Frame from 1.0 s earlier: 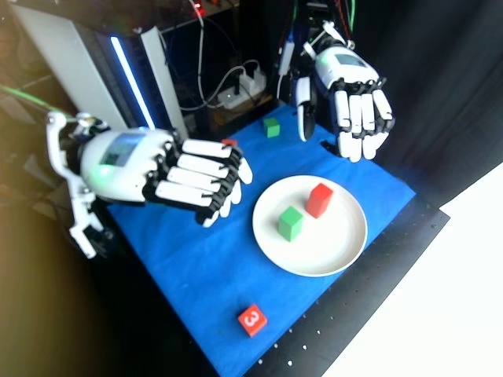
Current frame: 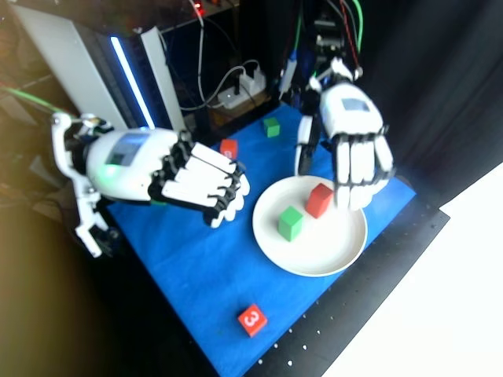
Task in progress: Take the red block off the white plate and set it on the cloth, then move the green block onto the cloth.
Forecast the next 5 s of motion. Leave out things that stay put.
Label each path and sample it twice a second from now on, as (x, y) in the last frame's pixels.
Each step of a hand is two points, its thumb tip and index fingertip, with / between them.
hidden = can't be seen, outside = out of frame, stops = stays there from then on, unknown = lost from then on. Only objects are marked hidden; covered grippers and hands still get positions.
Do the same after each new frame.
red rectangular block: (319, 200) (319, 200) (317, 196) (317, 189) (305, 140) (288, 110) (272, 128) (262, 161) (259, 170) stops
left robot hand: (209, 177)/(246, 193) (207, 178)/(240, 195) (207, 178)/(240, 196) (207, 178)/(240, 195) (208, 178)/(241, 194) (209, 177)/(243, 193) (209, 177)/(244, 193) (209, 176)/(244, 192) (214, 177)/(250, 192) (242, 185)/(279, 197) (272, 200)/(309, 212)
right robot hand: (299, 176)/(342, 207) (301, 189)/(336, 227) (314, 185)/(326, 209) (314, 177)/(325, 203) (302, 126)/(312, 150) (284, 96)/(293, 119) (270, 109)/(282, 131) (260, 125)/(286, 145) (264, 120)/(301, 136) (279, 116)/(318, 124) (282, 117)/(320, 125)

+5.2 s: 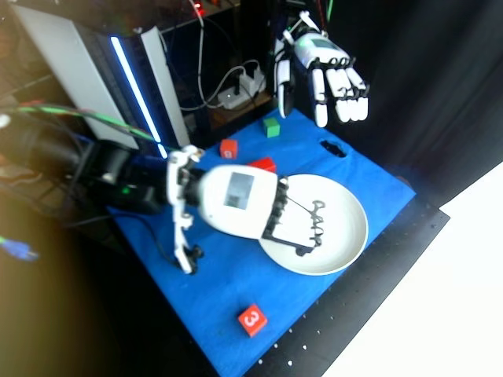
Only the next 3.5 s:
left robot hand: (284, 206)/(321, 218) (288, 213)/(321, 224) (286, 215)/(311, 226) (276, 208)/(295, 218) (253, 187)/(276, 197) (231, 166)/(257, 176) (210, 157)/(237, 167) (191, 156)/(217, 167)

